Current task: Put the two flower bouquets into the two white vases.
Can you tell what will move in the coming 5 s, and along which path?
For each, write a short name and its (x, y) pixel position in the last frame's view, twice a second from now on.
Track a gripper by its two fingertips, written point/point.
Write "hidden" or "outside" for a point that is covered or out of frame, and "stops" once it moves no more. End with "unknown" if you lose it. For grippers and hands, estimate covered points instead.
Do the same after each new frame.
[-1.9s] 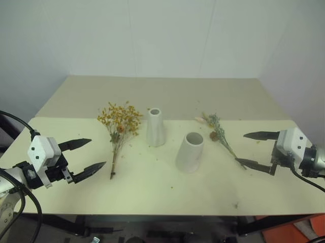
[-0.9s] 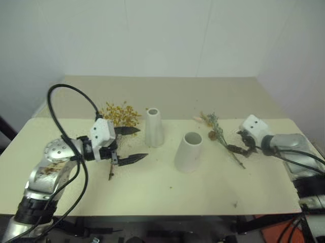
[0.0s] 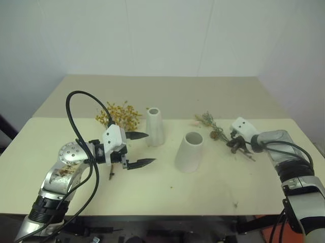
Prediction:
yellow flower bouquet: (119, 131) (119, 131) (119, 131) (119, 131) (119, 131) (119, 131) (119, 131) (119, 131) (125, 131) (125, 127) (93, 66)
green bouquet with pine cone: (221, 133) (257, 48) (243, 55) (229, 63) (210, 102) (202, 116) (205, 116) (207, 117) stops
left gripper: (149, 135)/(156, 159) (141, 136)/(148, 159) (140, 136)/(148, 159) (140, 136)/(147, 160) (139, 136)/(146, 159) (130, 134)/(140, 156) (126, 138)/(129, 153) (118, 141)/(119, 146) (122, 143)/(123, 147) (121, 141)/(122, 144) (102, 97)/(104, 100)
right gripper: (229, 143)/(226, 145) (236, 77)/(234, 78) (218, 90)/(215, 92) (203, 101)/(201, 103) (203, 110)/(191, 119) (219, 138)/(209, 158) (218, 158)/(216, 186) (209, 162)/(210, 192) (209, 163)/(210, 192) (209, 162)/(209, 190) (210, 153)/(207, 182)

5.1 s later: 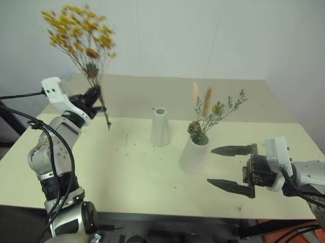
yellow flower bouquet: (85, 51) (88, 35) (102, 28) (121, 35) (138, 39) (149, 47) (155, 59) (161, 71) (162, 80) (160, 87) (161, 87)
left gripper: (97, 86)/(100, 89) (109, 65)/(111, 67) (128, 53)/(131, 54) (140, 61)/(143, 63) (151, 69)/(153, 70) (156, 77)/(159, 79) (156, 85)/(162, 90) (157, 92)/(165, 100) (146, 101)/(155, 112) (124, 112)/(132, 127) (90, 126)/(103, 149)
right gripper: (210, 151)/(207, 180) (207, 151)/(199, 176) (204, 152)/(192, 176) (205, 154)/(191, 176) (206, 155)/(192, 177) (206, 156)/(193, 178) (206, 156)/(193, 178) (207, 156)/(193, 178) (209, 157)/(196, 179) (216, 158)/(203, 180) (259, 140)/(246, 161)

